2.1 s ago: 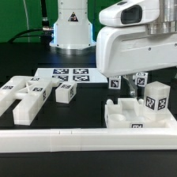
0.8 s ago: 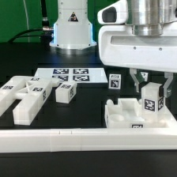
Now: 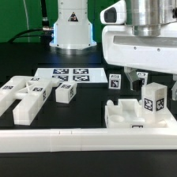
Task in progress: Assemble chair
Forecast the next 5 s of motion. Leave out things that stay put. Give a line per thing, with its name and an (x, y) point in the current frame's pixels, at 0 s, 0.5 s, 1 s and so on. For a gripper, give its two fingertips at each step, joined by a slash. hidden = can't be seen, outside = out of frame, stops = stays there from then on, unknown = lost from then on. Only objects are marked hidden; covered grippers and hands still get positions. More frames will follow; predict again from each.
white chair leg: (154, 103) (154, 103) (154, 103) (154, 103) (152, 103) (150, 104) stops
white chair seat: (135, 118) (135, 118) (135, 118) (135, 118) (133, 117) (131, 117) (130, 117) stops
gripper: (140, 91)/(170, 97) (137, 93)/(175, 93) (136, 96)/(171, 91) (136, 97)/(166, 91) (144, 96)/(158, 93) (141, 94)/(158, 93) (142, 94)/(158, 96) (143, 93)/(158, 96) (134, 93)/(171, 96) (135, 95)/(173, 93) (135, 98)/(167, 91)

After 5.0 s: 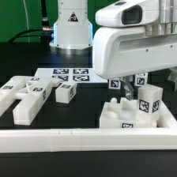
white chair leg: (149, 105) (149, 105) (149, 105) (151, 105) (141, 105) (134, 106) stops
white chair seat: (129, 116) (128, 116) (129, 116) (130, 116) (124, 116) (119, 116) stops
gripper: (135, 98)/(167, 91) (135, 99)/(161, 91) (142, 97)/(155, 93) (142, 95)/(159, 94) (139, 95)/(156, 96) (127, 94)/(146, 98) (105, 69)/(138, 72) (101, 68)/(135, 71) (70, 63)/(100, 65) (70, 64)/(99, 66) (49, 67)/(76, 69)

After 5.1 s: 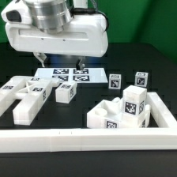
white chair leg: (66, 91) (66, 91) (66, 91) (66, 91) (66, 91) (66, 91) (66, 91) (66, 91) (67, 91) (70, 87) (73, 81)
gripper: (49, 66)/(77, 68) (47, 69)/(74, 72) (46, 73)/(74, 75) (46, 75)/(73, 78) (49, 82)/(77, 85) (49, 84)/(78, 86) (54, 91)/(82, 93) (54, 93)/(81, 95) (61, 94)/(73, 95) (61, 91)/(73, 92) (67, 72)/(81, 73)

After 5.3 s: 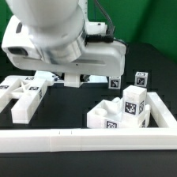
white chair leg: (74, 77) (76, 78) (80, 80) (84, 78) (94, 75) (96, 76) (104, 78) (102, 82) (99, 88) (99, 91) (100, 93)
gripper: (67, 78)/(81, 79) (67, 77)/(82, 78) (71, 80)/(87, 80) (74, 75)/(91, 76) (87, 69)/(104, 69) (87, 69)/(104, 69) (98, 71)/(114, 71) (93, 74)/(109, 74) (92, 80)/(108, 81) (92, 85)/(108, 85) (94, 88)/(110, 89)

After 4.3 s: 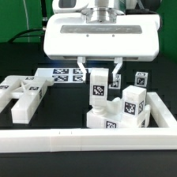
white chair leg: (99, 90) (100, 92) stops
gripper: (91, 83)/(108, 83) (94, 88)/(110, 88) (94, 88)/(110, 89) (84, 90)/(118, 91) (84, 82)/(121, 83) (83, 76)/(120, 76) (78, 83)/(113, 84) (84, 84)/(120, 84) (83, 83)/(118, 82) (90, 84)/(111, 84) (92, 83)/(108, 84)

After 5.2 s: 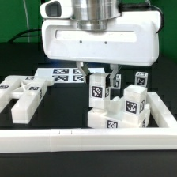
white chair leg: (135, 105) (134, 105) (135, 105) (135, 105) (135, 105) (135, 105) (132, 104) (131, 105) (131, 105) (134, 104) (134, 104)
gripper: (93, 83)/(107, 85) (95, 83)/(105, 87) (91, 81)/(112, 89) (84, 83)/(116, 87) (81, 85)/(117, 85) (81, 86)/(114, 83) (90, 85)/(105, 84) (88, 85)/(104, 85) (92, 84)/(104, 87) (96, 84)/(104, 89) (90, 82)/(112, 91)

